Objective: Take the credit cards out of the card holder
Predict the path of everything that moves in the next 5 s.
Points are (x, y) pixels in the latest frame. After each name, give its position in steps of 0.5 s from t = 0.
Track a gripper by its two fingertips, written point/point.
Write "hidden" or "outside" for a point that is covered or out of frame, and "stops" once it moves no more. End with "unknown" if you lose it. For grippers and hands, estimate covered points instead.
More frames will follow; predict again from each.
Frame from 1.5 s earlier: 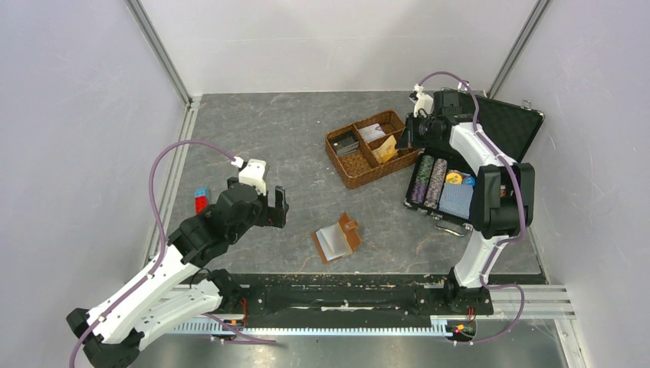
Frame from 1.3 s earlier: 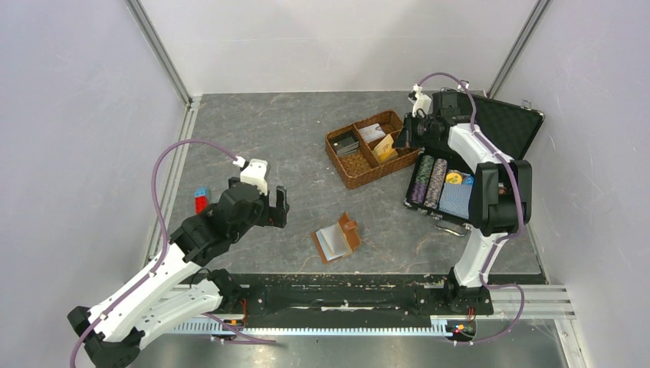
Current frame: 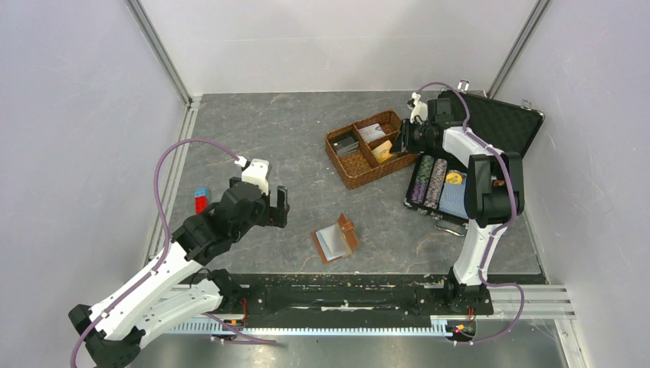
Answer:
robot's left gripper: (258, 200)/(287, 206) (257, 200)/(286, 205) (255, 199)/(285, 204) (233, 194)/(264, 195) (228, 194)/(259, 194) (228, 194)/(260, 194) (231, 194)/(262, 194) (256, 210)/(284, 209) (282, 231)/(305, 229) (295, 234)/(313, 231) (298, 237)/(312, 234)
robot's right gripper: (392, 151)/(395, 151) (395, 139)/(401, 140) (354, 171)/(360, 170) (319, 230)/(327, 224) (316, 244)/(332, 233) (325, 249)/(341, 237) (330, 243)/(335, 239) (331, 239)/(331, 239) (347, 240)/(347, 240) (335, 236)/(335, 236) (348, 243)/(348, 243)

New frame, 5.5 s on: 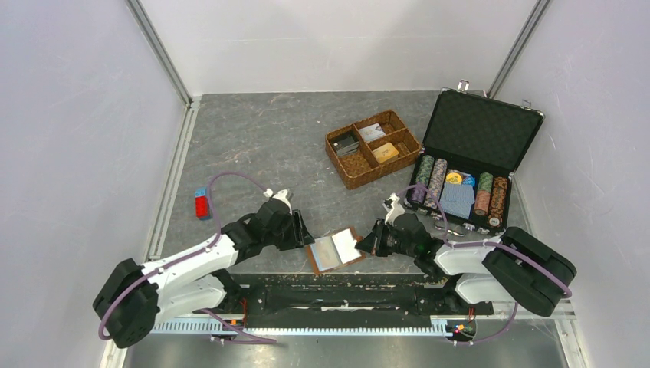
robot's left gripper: (302, 242)/(313, 240) (305, 243)/(315, 241) (302, 249)/(316, 247) (307, 247)/(321, 244) (307, 251)/(319, 247) (316, 253)/(320, 251) (319, 246)/(319, 246) stops
robot's right gripper: (356, 245)/(356, 245) (357, 245)/(357, 245) (360, 244)/(360, 244) (360, 244)/(360, 244) (360, 244)/(360, 244) (360, 244)/(360, 244) (361, 243)/(364, 244) (353, 228)/(362, 227) (330, 243)/(344, 238) (325, 253)/(339, 248) (330, 250)/(340, 246)

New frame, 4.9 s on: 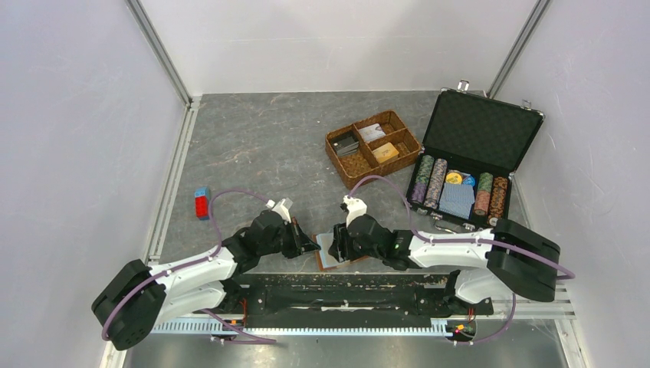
robot's right gripper: (329, 251)/(340, 246) (323, 251)/(336, 246) (324, 255)/(335, 250) (328, 251)/(340, 247) (347, 247)/(361, 243) (333, 239)/(340, 236) (333, 245)/(336, 243) (336, 250)/(339, 249) (334, 251)/(338, 250) stops

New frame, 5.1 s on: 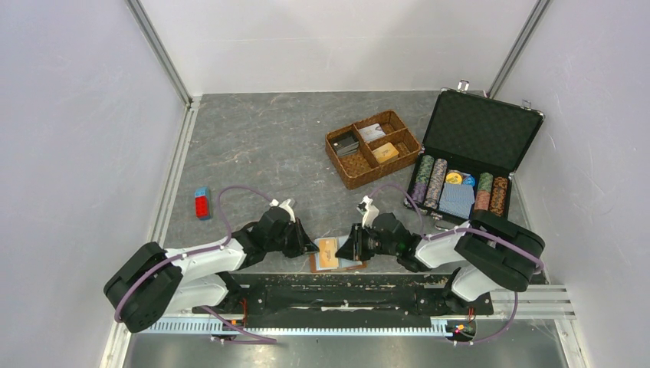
robot's right gripper: (335, 255)/(338, 254) (335, 251)/(337, 251) (334, 251)/(337, 251) (337, 251)/(338, 250) (335, 251)/(336, 250) (337, 251)/(337, 251) (340, 249)/(340, 249) (346, 246)/(346, 246) (341, 250)/(342, 250) stops

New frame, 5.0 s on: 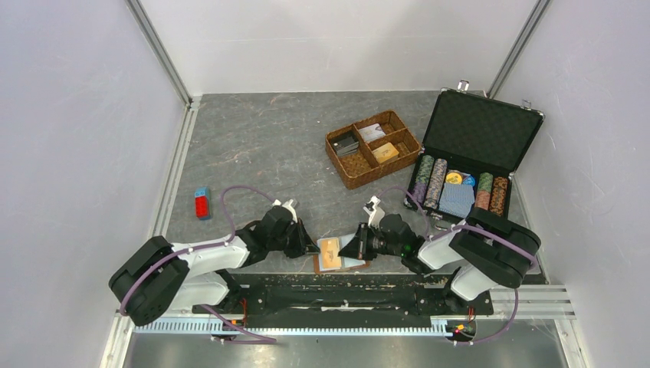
orange credit card: (331, 253) (337, 251) (342, 250) (348, 245) (350, 235) (347, 232) (344, 244) (342, 243) (343, 220) (344, 200) (345, 193)
robot's left gripper: (318, 250)/(319, 250) (319, 250)/(319, 250) (320, 250)/(320, 250) (320, 249)/(321, 249) (319, 242)/(327, 240) (317, 227)/(330, 226) (329, 230)/(340, 234) (340, 235)/(340, 235) (338, 209)/(338, 209) (335, 191)/(335, 191) (333, 191)/(333, 191)
robot's right gripper: (339, 254)/(339, 254) (343, 252)/(343, 252) (350, 250)/(350, 250) (357, 243)/(357, 243) (359, 234)/(359, 234) (354, 231)/(354, 231) (350, 240)/(350, 240) (349, 240)/(350, 238) (352, 213)/(361, 209) (356, 208)/(357, 208) (357, 201)/(357, 201)

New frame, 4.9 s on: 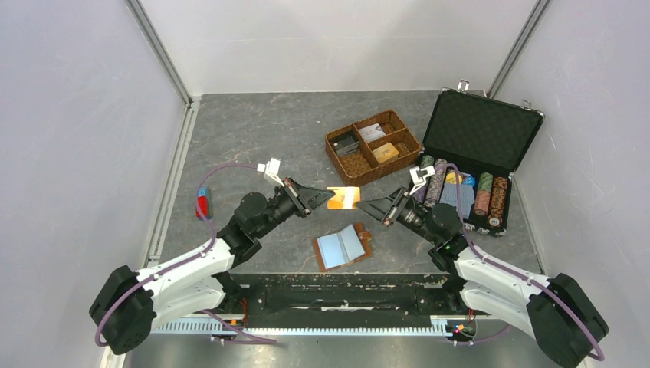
orange credit card: (343, 197) (354, 175) (370, 160) (386, 146) (386, 146) (385, 147) (383, 149) (383, 150) (385, 152) hidden (385, 152)
robot's left gripper: (333, 191)/(333, 191) (324, 199)/(333, 193) (292, 198)/(316, 199) (274, 204)/(300, 209) (267, 202)/(294, 206) (266, 202)/(294, 206) (266, 202)/(293, 206) (266, 203)/(293, 207) (266, 203)/(293, 207) (262, 202)/(290, 205) (251, 198)/(280, 200)
robot's right gripper: (356, 202)/(357, 202) (368, 179)/(368, 179) (394, 143)/(394, 143) (398, 142)/(398, 142) (397, 143)/(397, 143) (394, 145)/(394, 145) (392, 149)/(393, 149) (394, 146)/(397, 146) (399, 133)/(405, 134) (358, 176)/(366, 174) (333, 235)/(344, 229)

